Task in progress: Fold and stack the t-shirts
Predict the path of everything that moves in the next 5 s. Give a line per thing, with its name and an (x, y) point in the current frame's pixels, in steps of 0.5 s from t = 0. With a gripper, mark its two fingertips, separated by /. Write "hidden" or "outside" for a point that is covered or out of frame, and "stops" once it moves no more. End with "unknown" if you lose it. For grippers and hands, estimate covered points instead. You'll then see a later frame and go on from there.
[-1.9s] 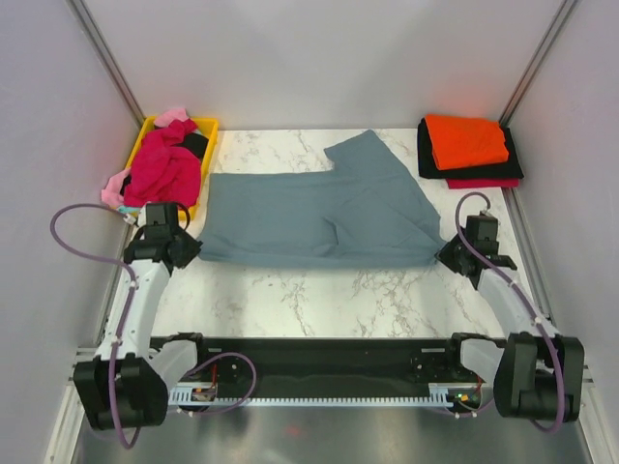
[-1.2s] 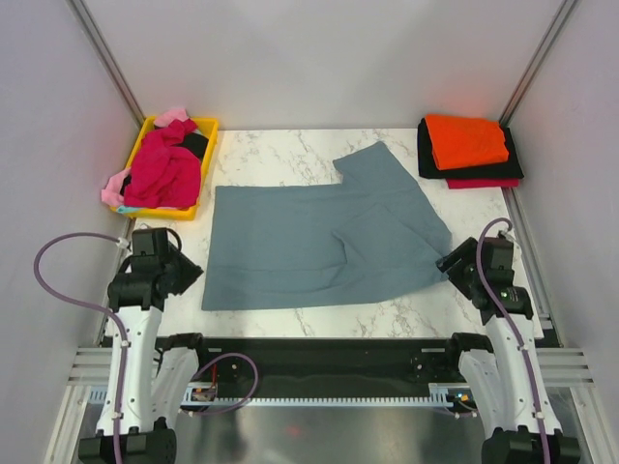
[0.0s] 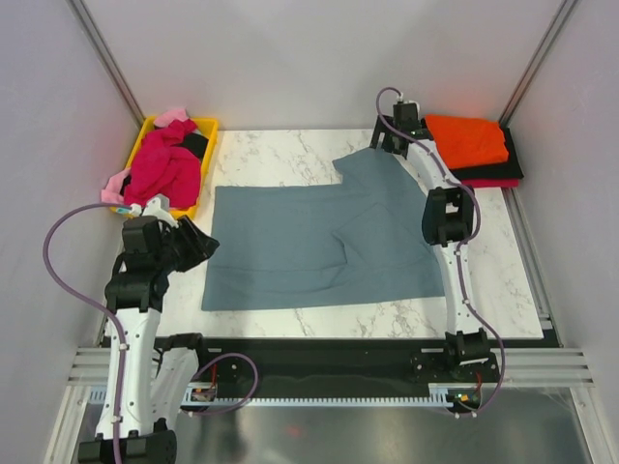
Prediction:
robot's left gripper: (203, 249)/(217, 242) (203, 248)/(217, 241) (203, 248)/(216, 241) (206, 232)/(217, 225) (217, 175)/(228, 170) (219, 186)/(230, 180) (225, 188)/(231, 184) (231, 185)/(231, 185) (230, 188)/(230, 188) (221, 210)/(221, 210) (214, 213)/(214, 213)
robot's right gripper: (375, 144)/(400, 150) (366, 142)/(387, 145) (378, 145)/(378, 145) (387, 144)/(387, 144) (383, 147)/(383, 147) (378, 143)/(378, 143) (375, 142)/(375, 142) (370, 141)/(370, 141) (385, 139)/(385, 139) (403, 166)/(403, 166) (419, 195)/(419, 195)

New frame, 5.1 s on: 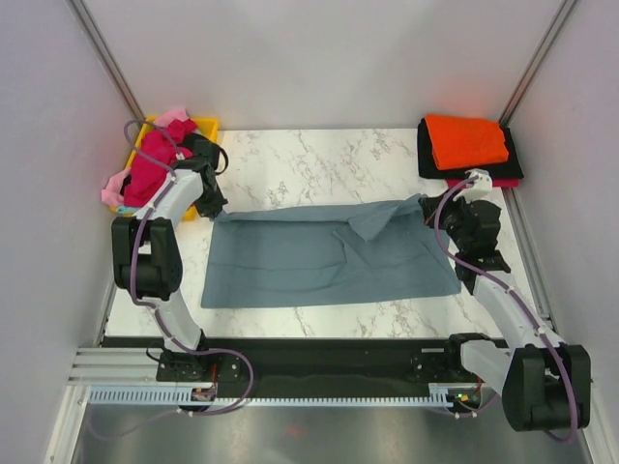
grey-blue t-shirt: (333, 254) (333, 257) (332, 259) (331, 260) (323, 251) (319, 235) (331, 232) stops
robot's left gripper: (214, 216)/(214, 216) (211, 221)/(211, 221) (198, 251)/(215, 244) (215, 238)/(231, 233) (235, 245)/(248, 243) (268, 280)/(280, 279) (311, 299)/(321, 296) (296, 288)/(308, 286) (276, 292)/(289, 289) (262, 313)/(276, 311) (280, 310)/(287, 309)
robot's right gripper: (421, 199)/(421, 199) (429, 212)/(429, 212) (436, 235)/(456, 248) (409, 240)/(429, 252) (381, 212)/(401, 223) (334, 148)/(350, 157) (305, 146)/(319, 153) (325, 137)/(341, 148) (323, 142)/(343, 151) (379, 249)/(406, 257) (367, 307)/(393, 312)

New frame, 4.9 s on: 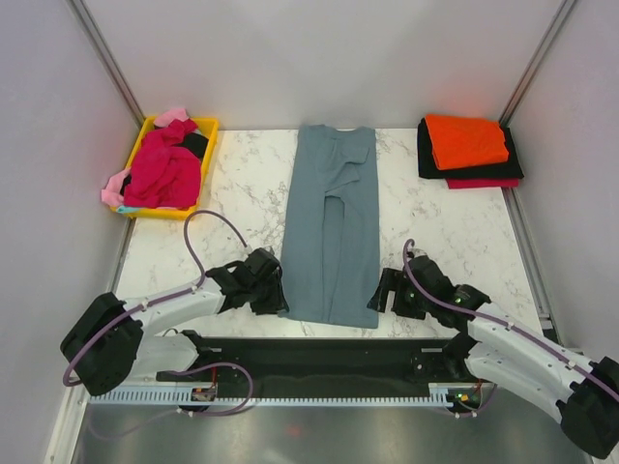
grey-blue t-shirt: (331, 229) (331, 229) (333, 235) (331, 220) (331, 203) (332, 196) (332, 196) (332, 196) (332, 196) (332, 198) (333, 210)
robot's left gripper: (279, 310)/(287, 309) (284, 312)/(285, 312) (291, 323)/(291, 323) (303, 282)/(303, 282) (294, 225)/(295, 225) (301, 196)/(301, 196) (271, 179)/(281, 176) (271, 244)/(283, 241) (276, 256)/(290, 251) (291, 249)/(291, 249) (296, 258)/(296, 258)
robot's right gripper: (369, 305)/(394, 310) (365, 322)/(378, 325) (379, 327)/(379, 327) (375, 274)/(375, 274) (372, 216)/(372, 216) (372, 189)/(372, 189) (370, 164)/(392, 170) (372, 239)/(396, 247) (368, 245)/(381, 251) (374, 249)/(374, 249) (387, 249)/(387, 249)

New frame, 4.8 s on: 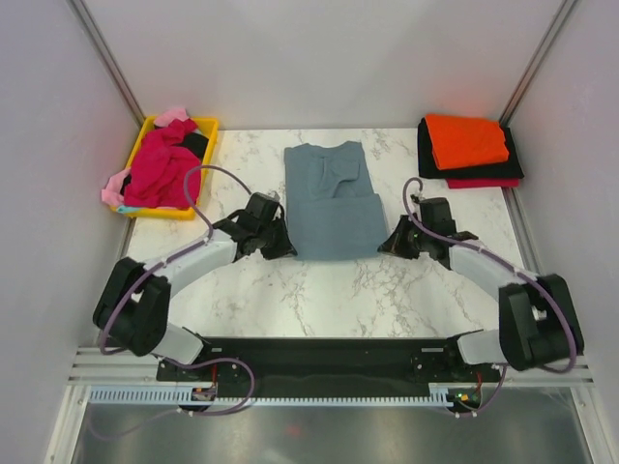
grey-blue t-shirt: (334, 203) (332, 223) (325, 211) (322, 207) (322, 208) (321, 208) (378, 181) (444, 135) (455, 126) (462, 130) (463, 137)
robot's left gripper: (295, 253)/(295, 253) (289, 246)/(289, 246) (279, 196)/(279, 196) (270, 182)/(291, 171) (254, 190)/(279, 180) (251, 201)/(276, 193) (254, 201)/(278, 193) (258, 203)/(281, 195) (260, 204)/(282, 196) stops
robot's right gripper: (381, 250)/(381, 250) (392, 238)/(392, 238) (374, 190)/(374, 190) (358, 175)/(379, 184) (361, 186)/(382, 196) (352, 188)/(352, 188) (399, 155)/(399, 155) (450, 98)/(450, 98) (476, 88)/(476, 88) (487, 92)/(487, 92) (501, 110)/(531, 116)

